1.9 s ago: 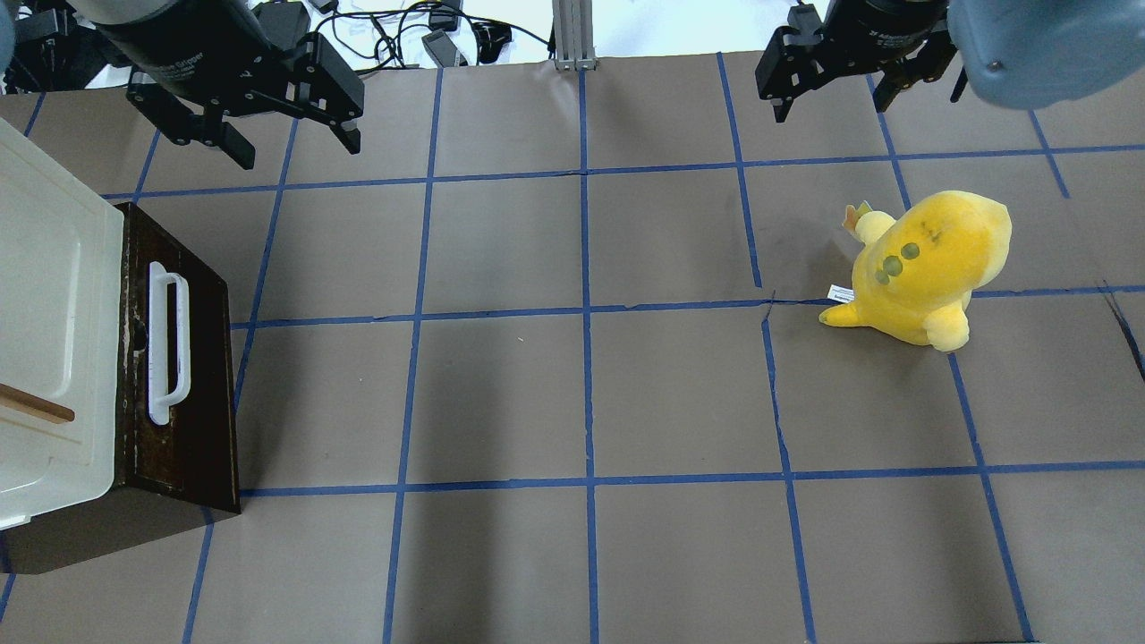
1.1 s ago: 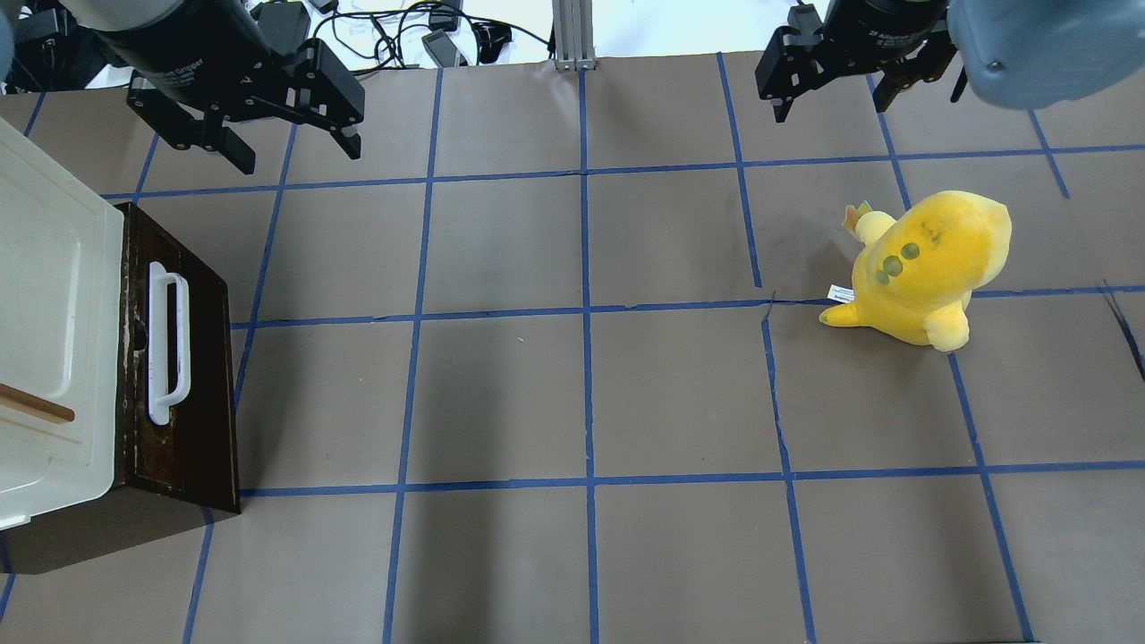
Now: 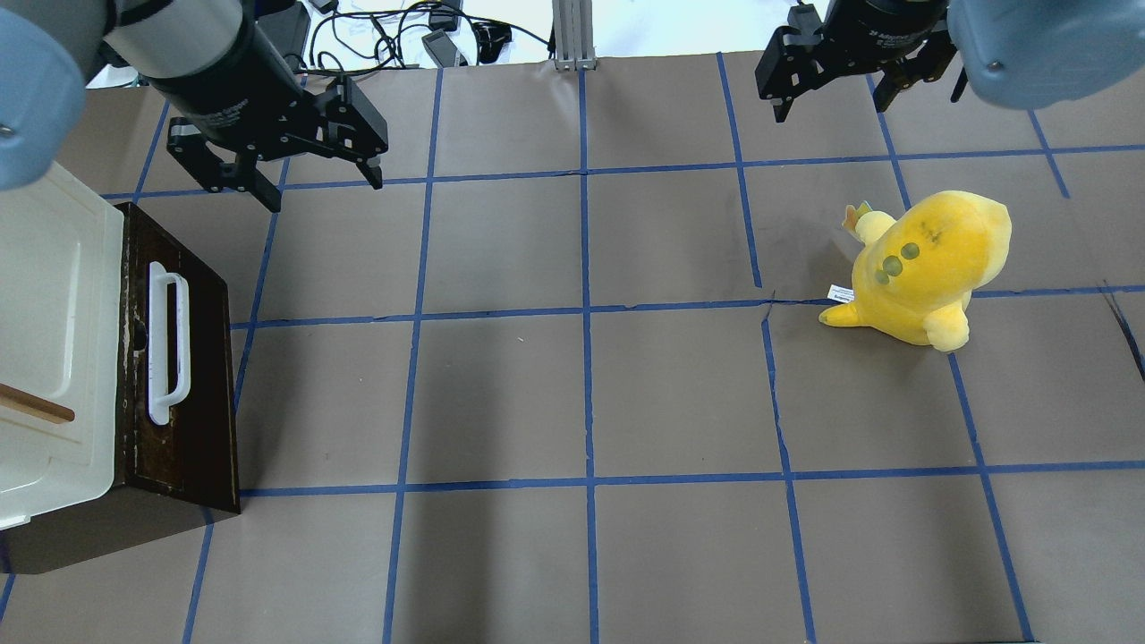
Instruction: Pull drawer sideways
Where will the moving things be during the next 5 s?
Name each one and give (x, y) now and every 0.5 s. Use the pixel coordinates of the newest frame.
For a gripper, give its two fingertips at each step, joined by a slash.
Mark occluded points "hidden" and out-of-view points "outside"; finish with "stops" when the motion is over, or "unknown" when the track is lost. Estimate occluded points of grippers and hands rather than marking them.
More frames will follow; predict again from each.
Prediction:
robot's left gripper: (284, 205)/(375, 182) (310, 254)/(393, 249) (254, 280)/(333, 300) (211, 275)/(279, 317) (192, 288)/(257, 330) (181, 295)/(244, 335) (165, 293)/(222, 338) (152, 296)/(205, 342) (157, 310)/(193, 339) (161, 327)/(189, 345) (162, 331)/(183, 345)

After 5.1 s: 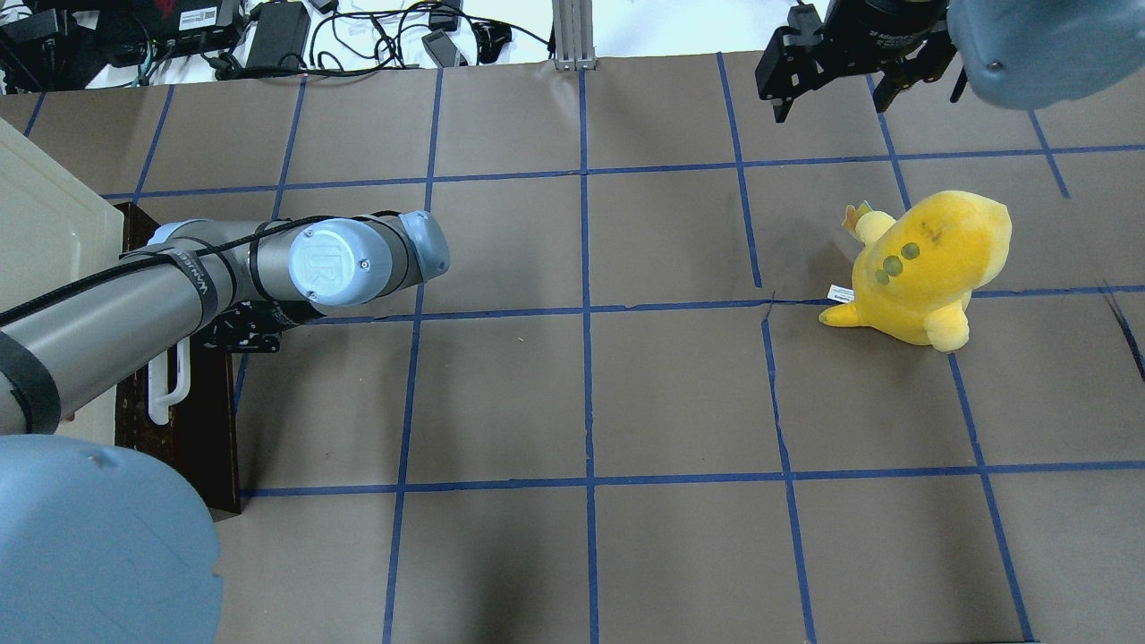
dark wooden drawer with white handle: (111, 360) (112, 359) (117, 358) (124, 357) (131, 356) (136, 354) (146, 353) (157, 351) (165, 351) (171, 351) (176, 351)
robot's left gripper: (162, 331)/(181, 344) (165, 330)/(180, 341) (172, 328)/(186, 339) (184, 326)/(197, 336) (191, 324)/(204, 335) (197, 323)/(210, 334) (207, 321)/(220, 332) (221, 320)/(233, 331) (228, 318)/(240, 330) (236, 318)/(248, 329) (245, 317)/(257, 329)

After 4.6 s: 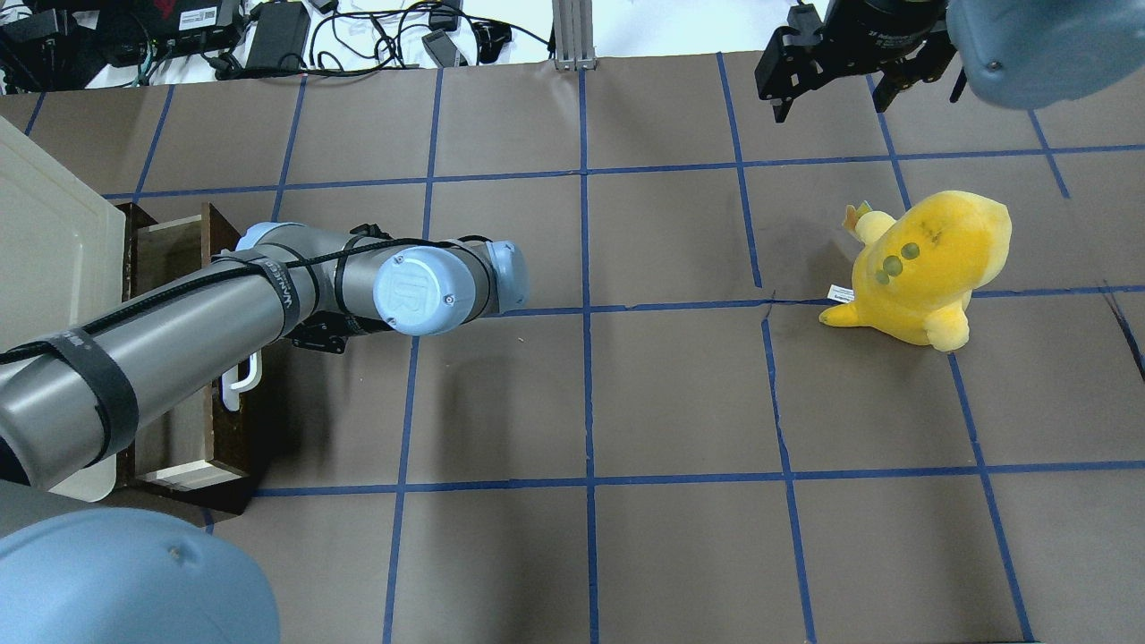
robot's left gripper: (238, 317)/(250, 329) (246, 317)/(258, 329) (248, 318)/(259, 330) (248, 314)/(259, 325) (248, 310)/(260, 321) (252, 311)/(263, 323) (259, 309)/(270, 320) (251, 293)/(284, 326) (270, 266)/(330, 306) (319, 254)/(401, 273) (307, 230)/(400, 219)

